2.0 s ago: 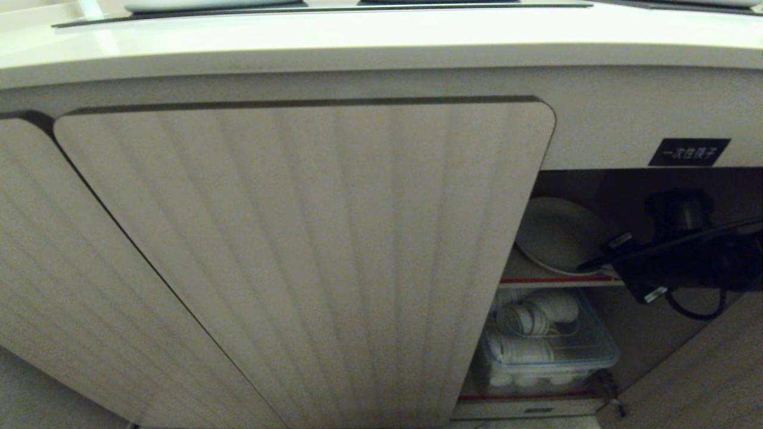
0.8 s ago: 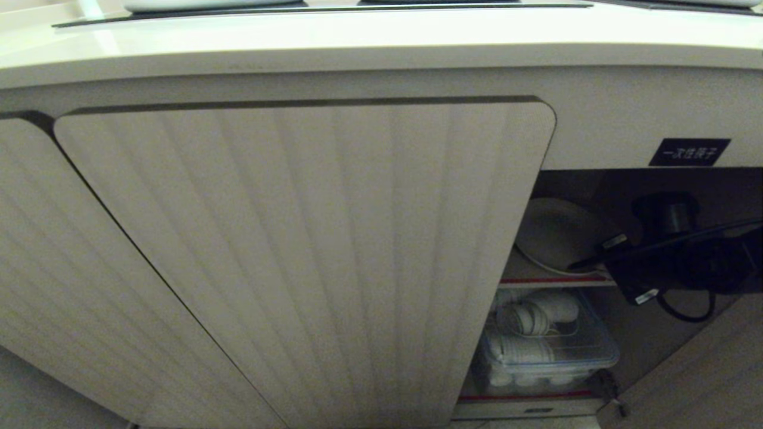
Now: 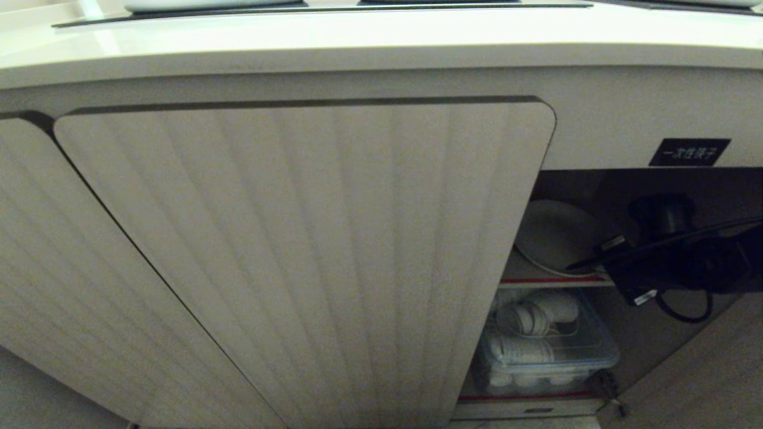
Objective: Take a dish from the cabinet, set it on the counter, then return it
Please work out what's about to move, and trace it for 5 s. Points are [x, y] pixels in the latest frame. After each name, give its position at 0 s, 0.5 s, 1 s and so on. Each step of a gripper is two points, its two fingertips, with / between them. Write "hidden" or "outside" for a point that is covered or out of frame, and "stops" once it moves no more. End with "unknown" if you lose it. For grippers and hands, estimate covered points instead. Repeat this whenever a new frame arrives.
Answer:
robot's right gripper: [598, 273]/[600, 276] [596, 271]/[597, 274] [596, 270]/[597, 272] [595, 271]/[597, 274] [587, 258]/[606, 284] [586, 256]/[613, 293] [586, 253]/[617, 295] [583, 259]/[620, 301] [582, 268]/[624, 309] [584, 266]/[629, 306] [588, 269]/[635, 308]

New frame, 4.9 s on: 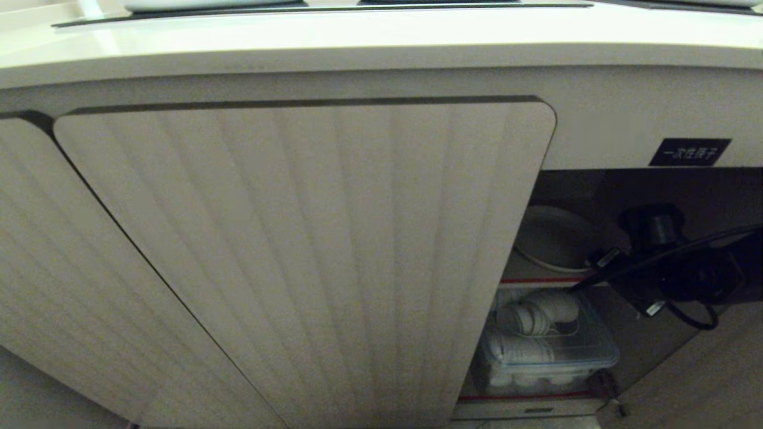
robot's right gripper: [587, 267]/[634, 306] [589, 269]/[639, 307] [592, 272]/[646, 307] [596, 276]/[653, 310] [596, 271]/[656, 299] [599, 267]/[662, 287] [604, 267]/[669, 284] [628, 274]/[661, 282] [654, 283]/[657, 284] [669, 296]/[672, 297] [684, 311]/[687, 311]

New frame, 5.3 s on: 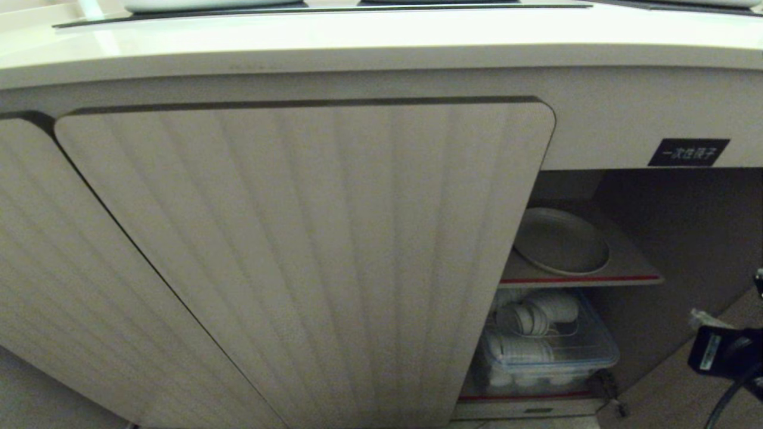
robot's right gripper: [694, 322]/[697, 323] [728, 344]/[731, 345] [761, 383]/outside outside outside outside outside stops

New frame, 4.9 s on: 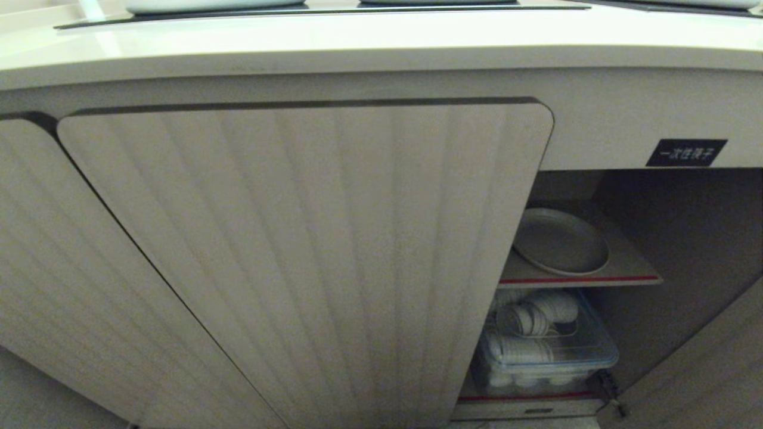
white plate: [560, 240] [555, 234] [536, 208] [522, 187] [514, 175] [514, 174] [514, 174] [508, 174] [486, 174] [457, 175] [447, 176]
beige ribbed cabinet door: [722, 386] [719, 377] [707, 335] [696, 300] [690, 280] [689, 279] [689, 279] [685, 277] [670, 272] [649, 264] [641, 261]

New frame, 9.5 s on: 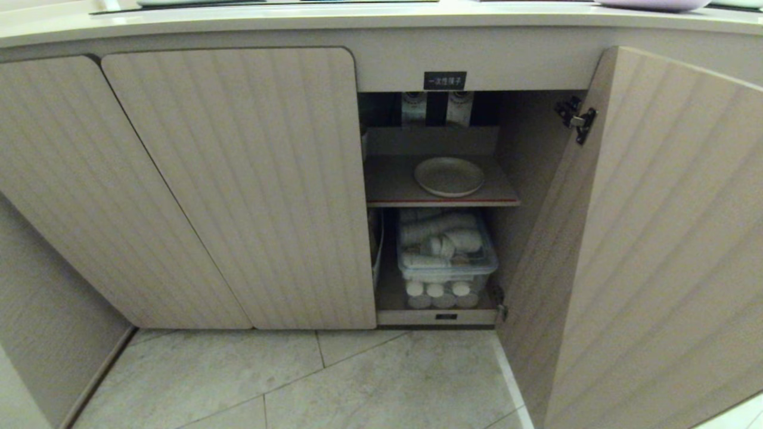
beige ribbed cabinet door: [644, 262] [643, 262] [642, 262] [641, 262] [639, 262] [637, 262] [635, 262] [629, 261] [616, 259] [598, 256] [579, 253]
robot's right gripper: outside outside outside outside outside outside outside [734, 225]/[735, 226] [695, 230]/[695, 231] [660, 215]/[660, 215] [609, 214]/[609, 215]

